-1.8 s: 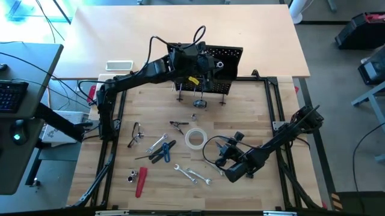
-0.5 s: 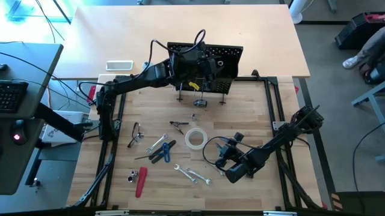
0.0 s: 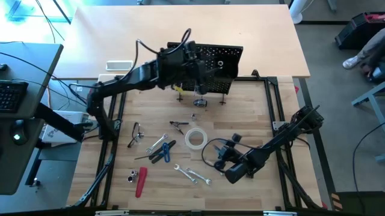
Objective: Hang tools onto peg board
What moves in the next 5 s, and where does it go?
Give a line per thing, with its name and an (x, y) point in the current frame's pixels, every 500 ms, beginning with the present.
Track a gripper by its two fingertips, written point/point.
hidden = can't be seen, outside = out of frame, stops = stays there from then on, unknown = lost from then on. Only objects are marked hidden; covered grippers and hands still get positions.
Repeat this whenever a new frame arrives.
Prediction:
silver socket: (194, 118) (194, 118) (194, 118) (194, 118) (194, 118) (194, 118) (194, 118) (194, 118) (196, 117) (198, 116) (211, 100)
robot's left gripper: (214, 57)/(217, 67) (184, 66)/(186, 76) (155, 84)/(157, 94) (151, 101)/(153, 110) (153, 112)/(154, 120) (152, 113)/(153, 121) (151, 113)/(153, 121) (152, 113)/(153, 121) (152, 113)/(153, 121) (153, 114)/(155, 122) (157, 117)/(159, 125)
robot's right gripper: (213, 145)/(216, 140) (202, 138)/(204, 133) (195, 125)/(197, 121) (194, 120)/(196, 115) (194, 119)/(196, 115) (193, 117)/(195, 113) (191, 118)/(194, 114) (191, 116)/(192, 114) (190, 120)/(191, 118) (194, 119)/(195, 116) (210, 103)/(211, 100)

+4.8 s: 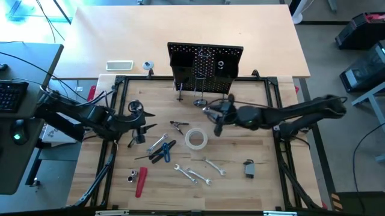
silver socket: (206, 110) (219, 87) (227, 68) (229, 59) (230, 59) (229, 60) (230, 60) stops
robot's left gripper: (155, 116)/(157, 124) (160, 118)/(161, 126) (162, 120)/(163, 127) (162, 120)/(163, 128) (162, 120)/(164, 128) (163, 121)/(164, 128) (163, 121)/(164, 129) (163, 121)/(164, 129) (163, 121)/(164, 129) (161, 121)/(162, 128) (149, 127)/(149, 134)
robot's right gripper: (205, 110)/(206, 107) (218, 88)/(220, 85) (227, 64)/(230, 61) (225, 60)/(227, 57) (228, 59)/(231, 56) (226, 61)/(229, 58) (227, 61)/(230, 58) (227, 62)/(231, 57) (227, 62)/(232, 56) (229, 63)/(234, 56) (224, 86)/(227, 78)

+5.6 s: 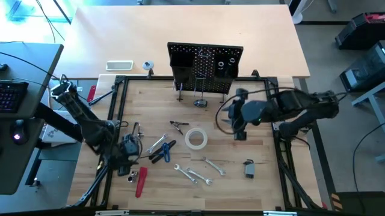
silver socket: (131, 179) (131, 179) hidden hidden hidden hidden hidden (150, 154) (157, 140) (175, 136) (184, 125)
robot's left gripper: (139, 156)/(139, 164) (128, 174)/(128, 182) (129, 175)/(129, 184) (134, 176)/(134, 185) (132, 175)/(133, 184) (132, 174)/(133, 181) (136, 175)/(136, 180) (147, 159)/(147, 164) (154, 136)/(156, 141) (174, 134)/(174, 140) (183, 121)/(182, 128)
robot's right gripper: (222, 120)/(222, 112) (217, 135)/(217, 126) (213, 139)/(213, 130) (214, 139)/(213, 130) (213, 138)/(213, 130) (213, 138)/(213, 130) (214, 135)/(215, 127) (219, 132)/(220, 124) (229, 137)/(232, 129) (235, 143)/(237, 134) (244, 129)/(245, 121)

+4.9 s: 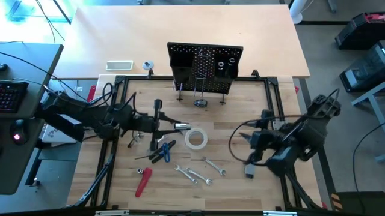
silver socket: (183, 127) (191, 118) (197, 110) (202, 112) (204, 115) (203, 117) (203, 117) (203, 116) (203, 114) stops
robot's left gripper: (181, 123)/(180, 129) (190, 113)/(189, 120) (195, 106)/(193, 112) (202, 107)/(201, 113) (202, 111)/(200, 117) (202, 113)/(199, 119) (202, 113)/(199, 119) (202, 112)/(199, 118) (204, 110)/(202, 116) (205, 110)/(203, 116) (207, 107)/(204, 115)
robot's right gripper: (240, 132)/(242, 124) (257, 121)/(257, 113) (256, 120)/(256, 112) (236, 125)/(237, 117) (219, 127)/(219, 116) (208, 124)/(209, 113) (207, 122)/(208, 114) (207, 120)/(208, 115) (207, 118)/(208, 113) stops

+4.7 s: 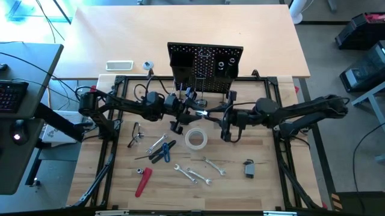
silver socket: (203, 113) (205, 110) (215, 91) (230, 75) (232, 68) stops
robot's left gripper: (205, 110)/(203, 116) (207, 105)/(204, 114) (212, 115)/(209, 123) (212, 123)/(209, 131) (211, 126)/(208, 134) (211, 126)/(208, 134) (211, 126)/(208, 134) (211, 126)/(208, 134) (211, 126)/(208, 134) (211, 126)/(208, 134) (204, 122)/(201, 130)
robot's right gripper: (206, 117)/(206, 112) (207, 114)/(207, 109) (215, 93)/(217, 89) (230, 73)/(233, 69) (230, 67)/(232, 63) (226, 69)/(228, 66) (228, 69)/(230, 65) (228, 70)/(231, 66) (228, 70)/(232, 65) (228, 70)/(232, 64) (229, 75)/(232, 69)

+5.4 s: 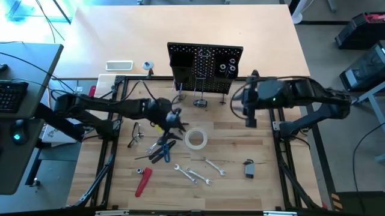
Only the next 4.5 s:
robot's left gripper: (185, 132)/(182, 140) (170, 149)/(167, 157) (161, 158)/(158, 166) (152, 160)/(150, 169) (144, 168)/(143, 177) (142, 175)/(141, 184) (141, 171)/(141, 179) (139, 165)/(139, 174) stops
robot's right gripper: (230, 108)/(230, 101) (231, 133)/(230, 126) (225, 144)/(224, 137) (223, 145)/(221, 139) (222, 144)/(221, 138) (221, 144)/(220, 138) (220, 144)/(219, 138) (220, 145)/(219, 139) stops

